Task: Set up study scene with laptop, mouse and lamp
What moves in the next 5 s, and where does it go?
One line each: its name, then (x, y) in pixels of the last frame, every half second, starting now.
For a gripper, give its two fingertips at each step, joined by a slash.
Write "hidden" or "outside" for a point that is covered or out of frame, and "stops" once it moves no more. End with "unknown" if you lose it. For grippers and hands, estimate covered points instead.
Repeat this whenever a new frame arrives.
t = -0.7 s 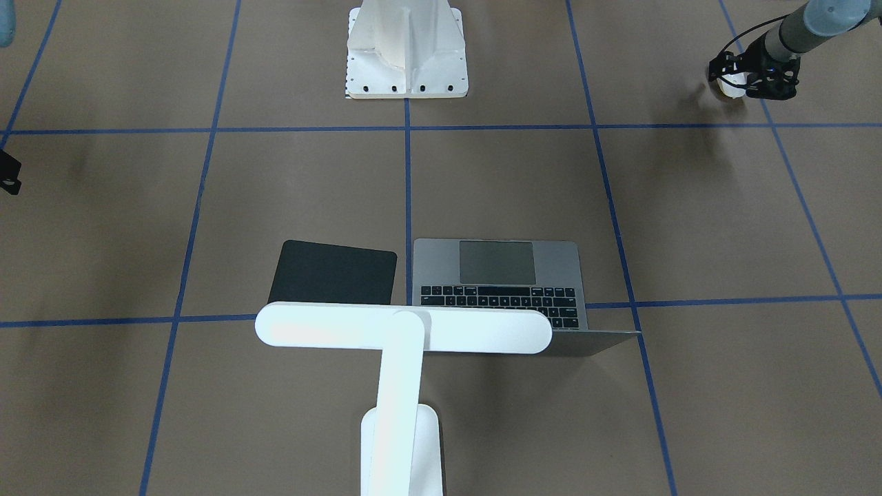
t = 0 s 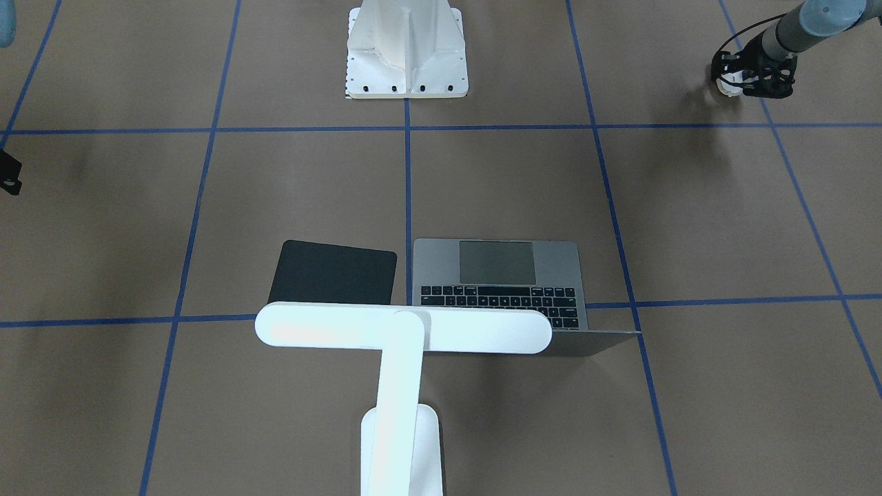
white computer mouse: (730, 83) (707, 73) (684, 63) (617, 82) (538, 111) (456, 153) (398, 200) (365, 254) (352, 279) stops
robot's left gripper: (736, 79)/(713, 77) (721, 72)/(698, 69) (687, 59)/(664, 55) (627, 80)/(601, 77) (544, 104)/(515, 104) (468, 142)/(437, 143) (402, 199)/(369, 200) (375, 250)/(342, 252) (369, 282)/(334, 284) (374, 285)/(324, 288) (389, 266)/(337, 264)
robot's right gripper: (24, 195)/outside (25, 195)/outside (22, 195)/outside outside outside outside stops

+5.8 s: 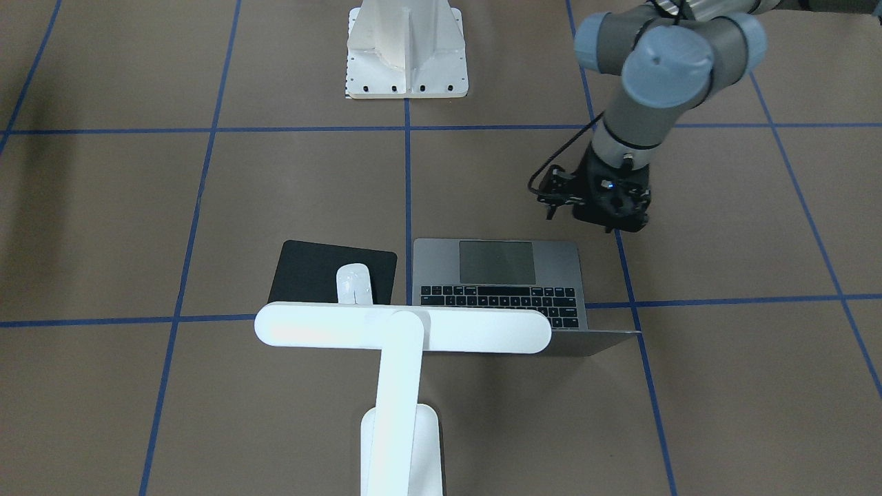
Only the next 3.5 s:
robot's left gripper: (603, 229)/(550, 217) (789, 208)/(731, 191) outside/(869, 146) outside outside stops

